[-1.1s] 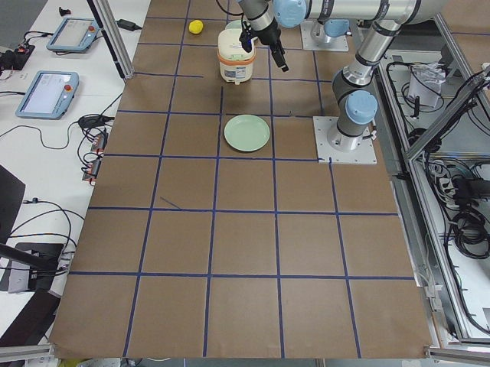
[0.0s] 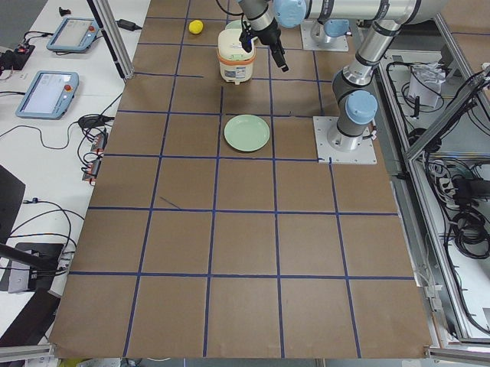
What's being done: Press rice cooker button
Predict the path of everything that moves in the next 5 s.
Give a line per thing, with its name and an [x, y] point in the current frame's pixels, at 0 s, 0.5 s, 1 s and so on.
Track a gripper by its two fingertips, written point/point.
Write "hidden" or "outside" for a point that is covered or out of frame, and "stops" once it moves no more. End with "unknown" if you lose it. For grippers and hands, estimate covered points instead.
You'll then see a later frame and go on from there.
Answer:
left black gripper: outside outside outside [234, 11]/[234, 9] [235, 18]/[235, 17] [235, 22]/[235, 20] [235, 24]/[235, 23] [235, 27]/[235, 25] [234, 29]/[234, 27] stops

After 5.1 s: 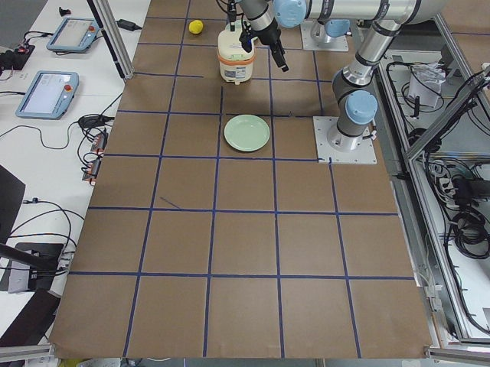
left black gripper: [233, 31]/[233, 30] [232, 33]/[232, 31] [232, 23]/[232, 22] [233, 12]/[233, 11] [233, 5]/[233, 4] outside outside outside outside outside outside

